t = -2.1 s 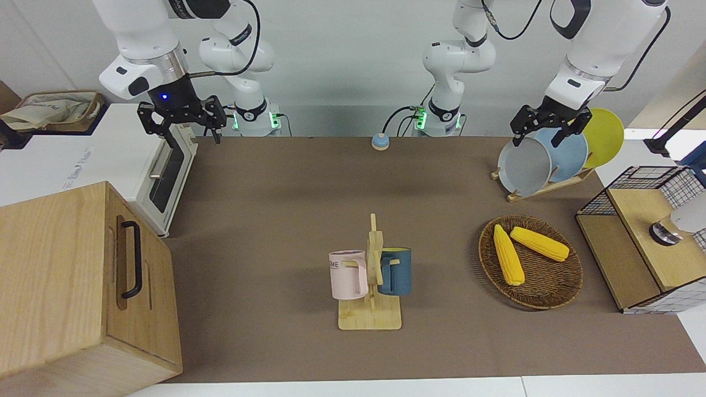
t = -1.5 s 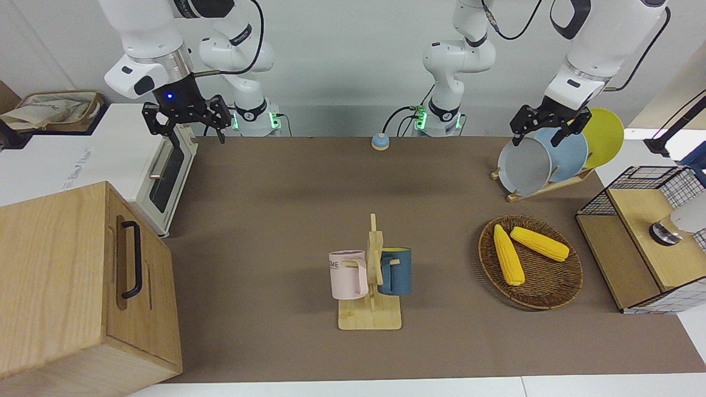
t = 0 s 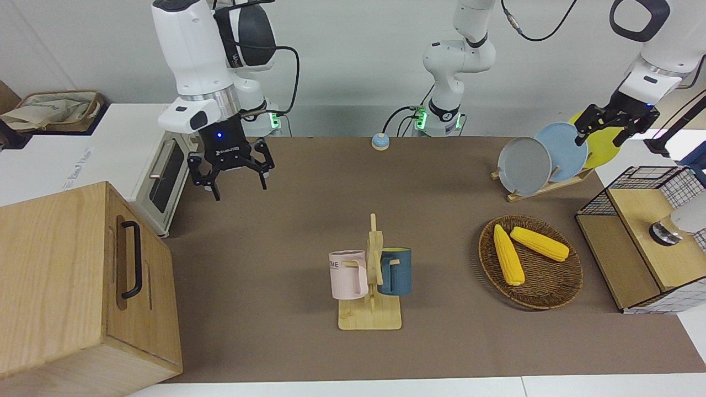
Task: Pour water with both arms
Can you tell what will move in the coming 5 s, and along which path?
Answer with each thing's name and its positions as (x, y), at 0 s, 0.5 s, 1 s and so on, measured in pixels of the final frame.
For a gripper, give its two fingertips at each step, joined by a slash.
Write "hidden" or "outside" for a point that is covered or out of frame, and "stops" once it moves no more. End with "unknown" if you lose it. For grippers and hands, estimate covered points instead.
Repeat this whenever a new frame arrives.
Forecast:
left gripper: (217, 201)/(265, 189) (260, 221)/(303, 208) (290, 234)/(324, 217) (302, 246)/(331, 229) (310, 253)/(336, 236) (318, 260)/(342, 243) (325, 265)/(345, 249) (326, 267)/(342, 252) (327, 268)/(339, 255) stops
right gripper: (578, 144)/(617, 146) (624, 146)/(660, 149) (650, 151)/(685, 150) (663, 162)/(695, 158) (665, 177)/(698, 172) (667, 192)/(700, 187) (669, 204)/(701, 198) (672, 210)/(701, 200) (675, 216)/(700, 203) stops

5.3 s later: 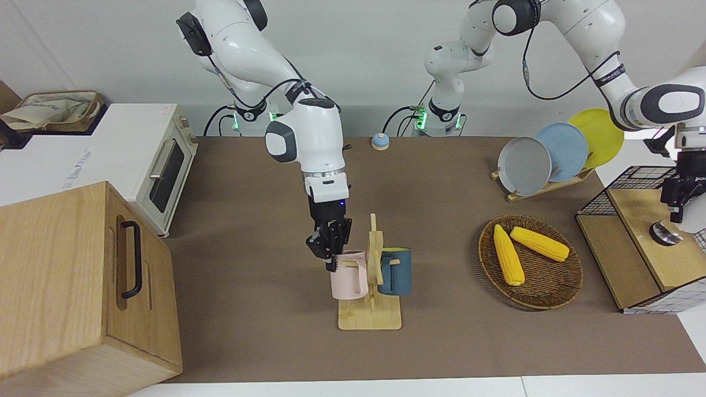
pink mug: (349, 275) (349, 273) (349, 272) (349, 271) (349, 271) (349, 270) (349, 270) (348, 270) (345, 271) (340, 271) (325, 268)
white bottle with silver cap: (687, 218) (687, 218) (688, 218) (688, 219) (688, 219) (688, 219) (688, 219) (691, 217) (694, 215) (696, 210) (696, 199)
left gripper: (332, 271)/(336, 261) (331, 271)/(336, 261) (331, 271)/(335, 261) (331, 271)/(335, 261) (331, 271)/(335, 261) (331, 271)/(335, 261) (331, 271)/(335, 261) (330, 270)/(334, 260) (328, 271)/(332, 261) (321, 272)/(326, 262) (307, 269)/(312, 259)
right gripper: (676, 222)/(698, 206) (675, 222)/(698, 207) (675, 224)/(698, 208) (677, 226)/(699, 209) (678, 226)/(699, 210) (678, 226)/(699, 210) (678, 226)/(699, 210) (683, 224)/(702, 208) (688, 221)/(705, 204) (691, 214)/(705, 199) (693, 204)/(705, 188)

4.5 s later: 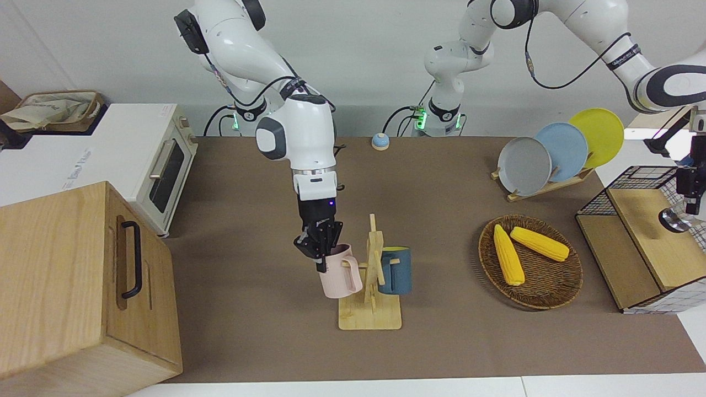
pink mug: (340, 271) (324, 268) (309, 265) (294, 261) (294, 240) (293, 219) (300, 197) (335, 175) (371, 167) (404, 177) (437, 195)
white bottle with silver cap: (696, 210) (696, 198) (697, 187) (696, 175) (680, 159) (664, 142) (641, 131) (599, 134) (576, 137) (566, 141) (557, 144)
left gripper: (321, 272)/(325, 262) (306, 269)/(311, 259) (291, 265)/(296, 255) (277, 260)/(282, 250) (276, 239)/(282, 230) (274, 217)/(282, 210) (281, 195)/(289, 189) (316, 172)/(324, 168) (353, 162)/(361, 158) (389, 171)/(396, 167) (425, 189)/(431, 185)
right gripper: (692, 214)/(705, 198) (693, 203)/(705, 187) (695, 192)/(705, 176) (694, 181)/(704, 165) (670, 168)/(688, 151) (645, 155)/(671, 138) (617, 146)/(649, 128) (577, 148)/(608, 130) (556, 150)/(586, 134) (547, 153)/(576, 137) (538, 156)/(567, 140)

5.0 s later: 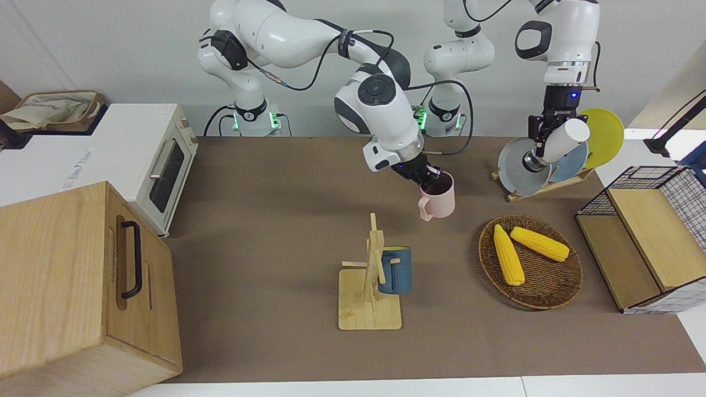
pink mug: (437, 195) (442, 209) (445, 220) (446, 224) (448, 222) (452, 220) stops
white bottle with silver cap: (557, 144) (552, 146) (548, 147) (545, 148) (544, 148) (543, 148) (541, 148) (540, 149) (531, 151) (517, 154) (501, 158)
left gripper: (425, 189)/(431, 185) (431, 202)/(438, 199) (435, 214)/(442, 211) (436, 219)/(443, 216) (440, 216)/(447, 213) (445, 213)/(452, 210) (448, 213)/(457, 210) (451, 214)/(462, 211) (447, 202)/(463, 205) (393, 191)/(426, 196) (328, 189)/(368, 188)
right gripper: (538, 156)/(567, 140) (533, 157)/(562, 142) (528, 158)/(558, 144) (525, 159)/(555, 144) (524, 159)/(554, 144) (523, 159)/(553, 145) (522, 159)/(552, 145) (521, 160)/(551, 145) (511, 161)/(542, 147) (499, 163)/(530, 151) (483, 164)/(514, 156)

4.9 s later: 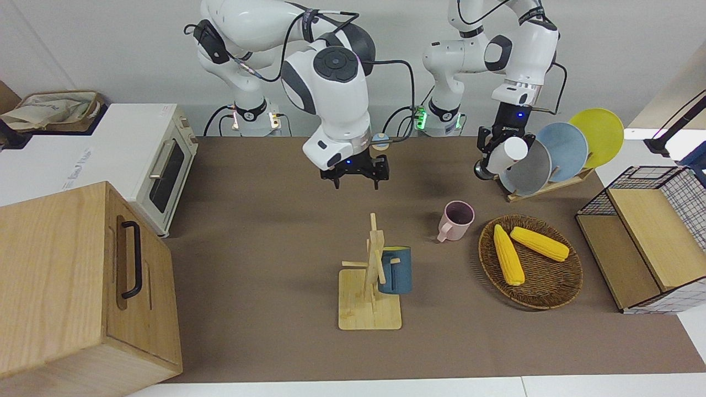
white bottle with silver cap: (503, 158) (487, 159) (470, 162) (464, 166) (463, 171) (461, 175) stops
left gripper: (338, 189)/(377, 189) (263, 190)/(305, 186) (192, 173)/(239, 170) (169, 150)/(218, 149) (170, 142)/(218, 141) stops
right gripper: (485, 164)/(516, 156) (471, 163)/(501, 159) (455, 164)/(486, 164) (449, 168)/(481, 170) (446, 172)/(479, 175) (444, 176)/(477, 179) stops

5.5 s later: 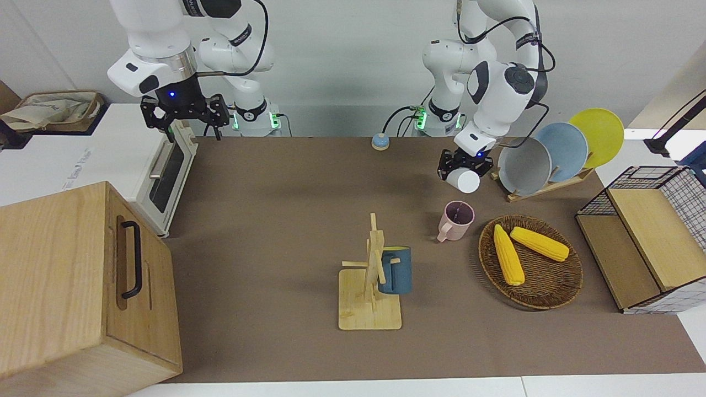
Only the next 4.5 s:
white bottle with silver cap: (462, 179) (462, 179) (462, 179) (462, 179) (464, 179) (466, 178) (468, 178) (471, 177) (474, 175) (494, 168)
right gripper: (445, 176)/(478, 183) (445, 176)/(478, 183) (445, 176)/(478, 183) (445, 177)/(478, 183) (446, 177)/(479, 183) (448, 178)/(481, 183) (451, 178)/(484, 182) (454, 178)/(486, 180) (458, 178)/(490, 176) (477, 174)/(509, 167)

